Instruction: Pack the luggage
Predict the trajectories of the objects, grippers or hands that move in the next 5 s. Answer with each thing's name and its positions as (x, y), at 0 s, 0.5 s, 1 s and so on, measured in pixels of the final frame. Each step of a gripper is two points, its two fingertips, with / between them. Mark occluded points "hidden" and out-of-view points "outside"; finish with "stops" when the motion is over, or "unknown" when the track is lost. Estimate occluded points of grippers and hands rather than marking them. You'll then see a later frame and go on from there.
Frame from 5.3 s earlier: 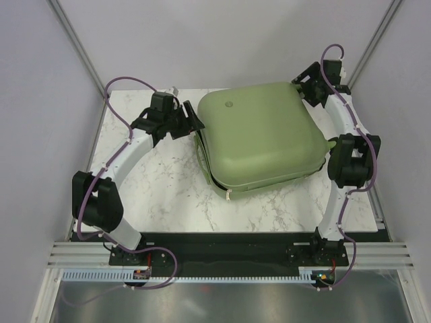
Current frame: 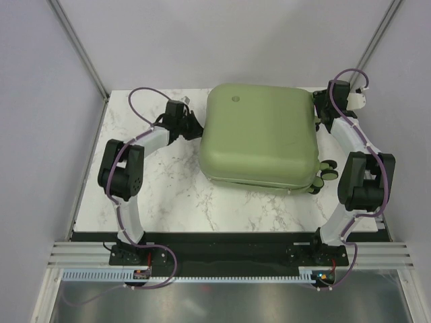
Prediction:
robot's left gripper: (207, 134)/(207, 134) (181, 132)/(193, 124) (180, 163)/(192, 160) (186, 174)/(198, 175) (192, 178)/(204, 181) (197, 180)/(210, 185) (200, 175)/(212, 179) (204, 173)/(216, 178) (210, 176)/(214, 177) (208, 173)/(208, 173) (199, 168)/(199, 168)
robot's right gripper: (315, 94)/(318, 105) (312, 93)/(315, 104) (314, 94)/(317, 104) (318, 96)/(320, 107) (329, 99)/(330, 110) (327, 99)/(328, 111) stops

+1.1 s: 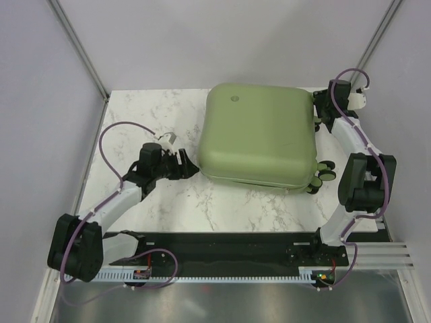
robot's left gripper: (184, 169)/(197, 168) (189, 176)/(202, 178) (194, 180)/(206, 184) (198, 178)/(211, 183) (200, 175)/(213, 179) (204, 173)/(216, 177) (212, 177)/(213, 177) (205, 171)/(205, 171) (198, 168)/(198, 168) (193, 164)/(193, 164) (190, 150)/(190, 150)
robot's right gripper: (316, 94)/(318, 105) (320, 96)/(322, 107) (328, 100)/(330, 111) (327, 99)/(328, 111) stops

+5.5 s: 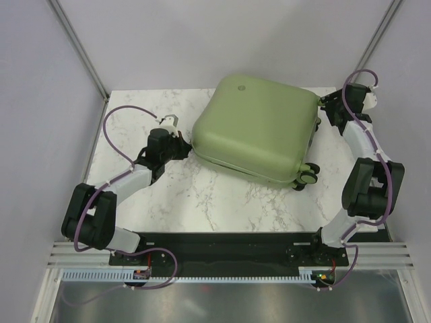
green hard-shell suitcase: (257, 131) (257, 131) (257, 131) (257, 131) (257, 131) (257, 131) (257, 130) (262, 126) (264, 124) stops
robot's left gripper: (190, 146)/(190, 146) (189, 145)/(189, 145) (189, 144)/(189, 144) (189, 144)/(189, 144) (189, 144)/(189, 144) (189, 144)/(189, 144) (189, 143)/(189, 143) (193, 134)/(193, 134) (195, 136)/(195, 136) (201, 145)/(201, 145) (201, 144)/(201, 144)
robot's right gripper: (322, 99)/(328, 113) (327, 139)/(342, 150) (316, 179)/(333, 188) (310, 175)/(326, 181) (299, 185)/(315, 187) (297, 176)/(313, 178) (299, 178)/(310, 180) (302, 172)/(313, 176) (308, 167)/(319, 171) (340, 158)/(340, 158) (329, 154)/(340, 158)

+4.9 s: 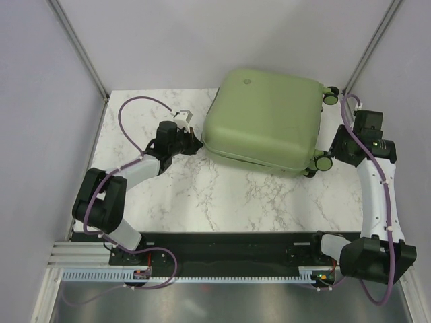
green hard-shell suitcase: (263, 122) (263, 122) (263, 122) (263, 122) (263, 121) (263, 121) (265, 121) (271, 121) (275, 122) stops
robot's left gripper: (201, 144)/(201, 144) (201, 144)/(201, 144) (201, 144)/(201, 144) (201, 144)/(201, 144) (201, 145)/(201, 145) (201, 143)/(201, 143) (201, 133)/(201, 133) (208, 130)/(208, 130) (216, 144)/(216, 144) (220, 154)/(220, 154) (219, 145)/(219, 145)
robot's right gripper: (329, 154)/(341, 158) (331, 150)/(343, 168) (328, 146)/(331, 167) (322, 145)/(325, 165) (319, 149)/(320, 158) (322, 146)/(323, 159) (323, 147)/(325, 160) (329, 146)/(332, 159) (341, 141)/(348, 152) (351, 134)/(360, 144) (351, 133)/(361, 143)

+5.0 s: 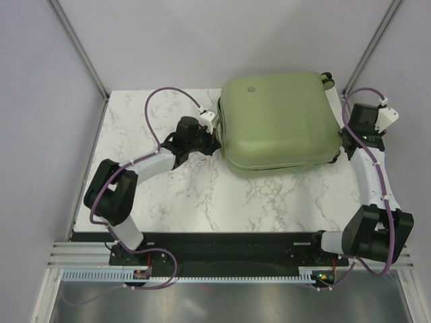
green hard-shell suitcase: (277, 124) (277, 124) (277, 124) (277, 121) (276, 122) (276, 125) (274, 128) (267, 126) (264, 124) stops
robot's left gripper: (219, 144)/(219, 144) (218, 129)/(218, 129) (217, 120)/(217, 120) (218, 113)/(218, 113) (216, 122)/(216, 122) (218, 135)/(218, 135) (215, 142)/(215, 142) (204, 131)/(204, 131) stops
robot's right gripper: (351, 133)/(361, 143) (351, 133)/(362, 142) (351, 133)/(362, 142) (351, 133)/(361, 141) (353, 128)/(362, 135) (361, 120)/(361, 121) (359, 119)/(359, 119) (357, 121)/(357, 121) (349, 124)/(349, 124) (354, 116)/(370, 123) (330, 112)/(342, 125)

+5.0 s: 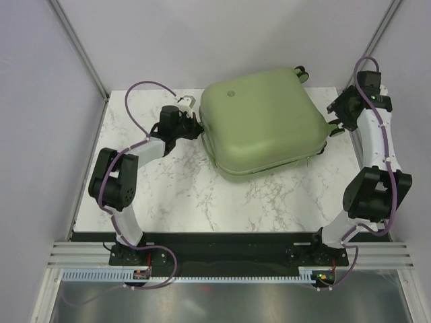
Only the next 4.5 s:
robot's left gripper: (203, 130)/(203, 130) (204, 130)/(204, 130) (204, 130)/(204, 130) (203, 131)/(203, 131) (204, 139)/(204, 139) (203, 140)/(203, 140) stops
robot's right gripper: (332, 113)/(344, 125) (332, 114)/(340, 129) (336, 119)/(344, 134) (334, 128)/(335, 131) (339, 122)/(340, 123) (347, 136)/(347, 136) (353, 119)/(364, 131) (339, 114)/(348, 130) (338, 110)/(346, 126) (334, 102)/(343, 119)

